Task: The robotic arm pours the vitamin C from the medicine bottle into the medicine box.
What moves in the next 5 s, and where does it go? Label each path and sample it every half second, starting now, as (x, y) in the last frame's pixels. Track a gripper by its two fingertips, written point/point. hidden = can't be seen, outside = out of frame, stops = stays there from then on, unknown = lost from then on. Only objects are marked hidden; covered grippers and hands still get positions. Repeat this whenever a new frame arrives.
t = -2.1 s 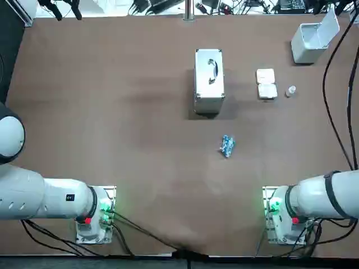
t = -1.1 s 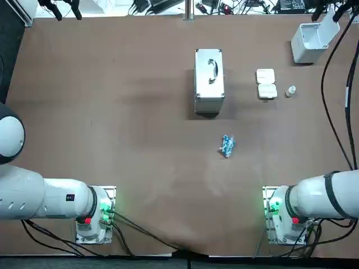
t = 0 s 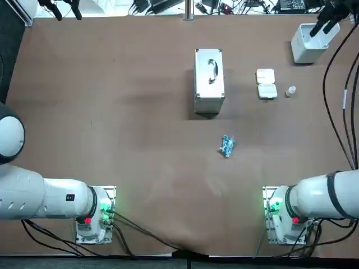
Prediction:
right gripper: (311, 36)/(325, 33) (312, 47)/(322, 38) (310, 57)/(317, 46) (308, 68)/(312, 55) (304, 77)/(306, 64) (300, 83)/(301, 69) (298, 86)/(298, 71) (296, 86)/(297, 72) (295, 88)/(296, 74) (295, 91)/(296, 76) (293, 94)/(294, 80)

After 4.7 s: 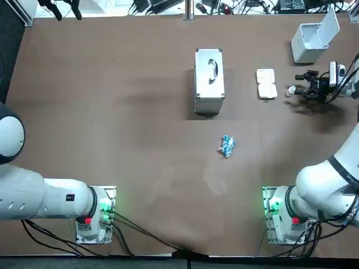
small white medicine bottle: (291, 91) (291, 91) (291, 91) (291, 91) (291, 91) (291, 91) (290, 91) (290, 91) (290, 91) (292, 85) (294, 79)
right gripper: (294, 92)/(296, 77) (293, 95)/(294, 81) (291, 99)/(291, 84) (290, 99)/(291, 85) (289, 99)/(290, 86) (288, 99)/(289, 87) (288, 98)/(289, 87) (288, 97)/(289, 87) (288, 96)/(289, 87) (290, 90)/(291, 82) (292, 85)/(294, 76)

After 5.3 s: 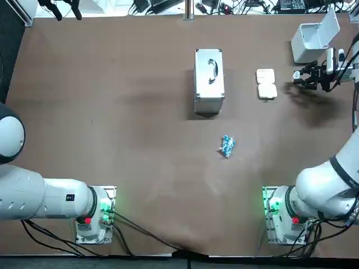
small white medicine bottle: (296, 76) (289, 71) (286, 69) (286, 69) (286, 65) (284, 64) (279, 66) hidden hidden hidden hidden
right gripper: (293, 81)/(295, 73) (286, 77)/(289, 68) (284, 75)/(287, 66) (285, 76)/(287, 66) (285, 72)/(287, 62) (285, 70)/(286, 61) (279, 73)/(280, 63) (276, 75)/(276, 66) (272, 78)/(272, 69) (270, 80)/(270, 71) (268, 82)/(269, 73)

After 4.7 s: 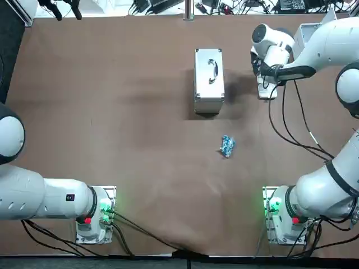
small white medicine bottle: hidden hidden hidden hidden hidden hidden hidden (275, 67) (279, 62) (283, 60) (287, 66)
right gripper: (269, 81)/(269, 72) (268, 82)/(269, 73) (268, 83)/(269, 75) (268, 83)/(269, 75) (268, 83)/(269, 75) (269, 82)/(269, 73) (271, 78)/(272, 69) (276, 74)/(277, 64) (279, 69)/(280, 59) (282, 68)/(284, 57) (285, 73)/(288, 62)

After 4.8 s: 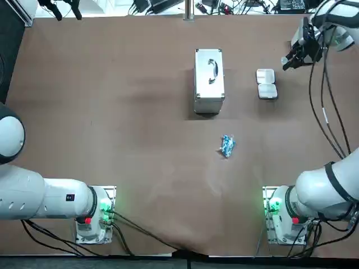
small white medicine bottle: (285, 61) (288, 70) (291, 80) (292, 84) (292, 86) stops
right gripper: (283, 69)/(287, 58) (286, 77)/(289, 67) (289, 86)/(291, 76) (289, 90)/(291, 81) (289, 91)/(291, 82) (288, 91)/(291, 82) (289, 92)/(292, 81) (291, 92)/(295, 78) (297, 87)/(301, 74) (302, 82)/(306, 69) (302, 76)/(306, 65)

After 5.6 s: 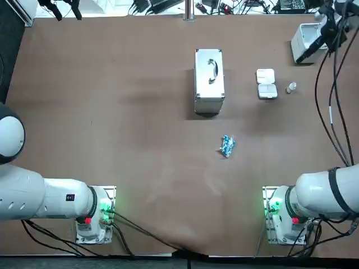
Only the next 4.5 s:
right gripper: (297, 62)/(306, 55) (295, 53)/(307, 46) (295, 42)/(310, 37) (297, 29)/(315, 27) (300, 23)/(319, 22) (303, 22)/(323, 21) (306, 20)/(326, 19) (308, 20)/(328, 19) (310, 18)/(331, 16) (310, 16)/(332, 14)

